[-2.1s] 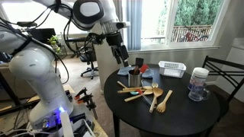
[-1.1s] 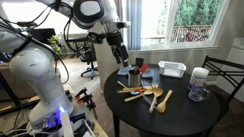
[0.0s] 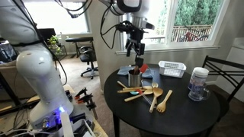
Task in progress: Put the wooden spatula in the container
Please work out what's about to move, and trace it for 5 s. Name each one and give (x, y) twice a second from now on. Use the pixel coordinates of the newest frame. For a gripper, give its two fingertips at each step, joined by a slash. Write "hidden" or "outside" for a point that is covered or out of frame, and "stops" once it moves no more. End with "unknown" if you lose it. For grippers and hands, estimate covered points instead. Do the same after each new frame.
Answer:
gripper: (136, 61)/(128, 57) (141, 74)/(133, 69) (144, 85)/(137, 79) (145, 84)/(138, 78) (145, 84)/(138, 78) (146, 91)/(138, 85) (148, 99)/(141, 93) (151, 104)/(143, 97) (158, 103)/(149, 97) (163, 105)/(153, 100) (162, 103)/(152, 98)

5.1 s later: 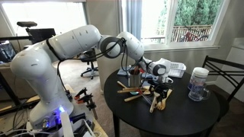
wooden spatula: (156, 99) (156, 99) (155, 99) (154, 98) (154, 98) (154, 98) (154, 97) (156, 94) (156, 87) (156, 80) (157, 73)
gripper: (161, 102)/(152, 97) (159, 100)/(150, 95) (158, 99)/(152, 96) (155, 98)/(153, 97) (156, 100)/(150, 97) (154, 100)/(151, 98) (154, 99)/(152, 98) (157, 94)/(155, 94) (155, 89)/(154, 89) (154, 82)/(152, 82) (156, 77)/(154, 76)

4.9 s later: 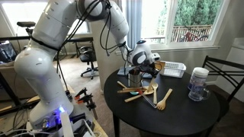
wooden spatula: (156, 74) (155, 68) (149, 62) (143, 55) (137, 54) (133, 62) (132, 72) (131, 74) (131, 70) (133, 60) (136, 52)
gripper: (155, 77)/(154, 77) (156, 71)/(154, 71) (148, 66)/(146, 66) (144, 57)/(142, 57) (137, 56)/(136, 56) (133, 62)/(131, 62) (131, 74)/(130, 74) (131, 76)/(129, 75) (131, 71)/(130, 70) (133, 61)/(131, 61) (137, 53)/(135, 53)

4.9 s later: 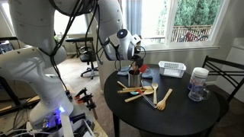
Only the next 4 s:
wooden spatula: (136, 52) (137, 55) (137, 57) (137, 63) (138, 66) (138, 67) (137, 69) stops
gripper: (136, 54)/(134, 54) (137, 53)/(136, 53) (137, 58)/(135, 58) (137, 64)/(136, 64) (139, 66)/(137, 66) (139, 68)/(135, 67) (140, 70)/(132, 68) (135, 71)/(127, 69) (137, 69)/(128, 67)

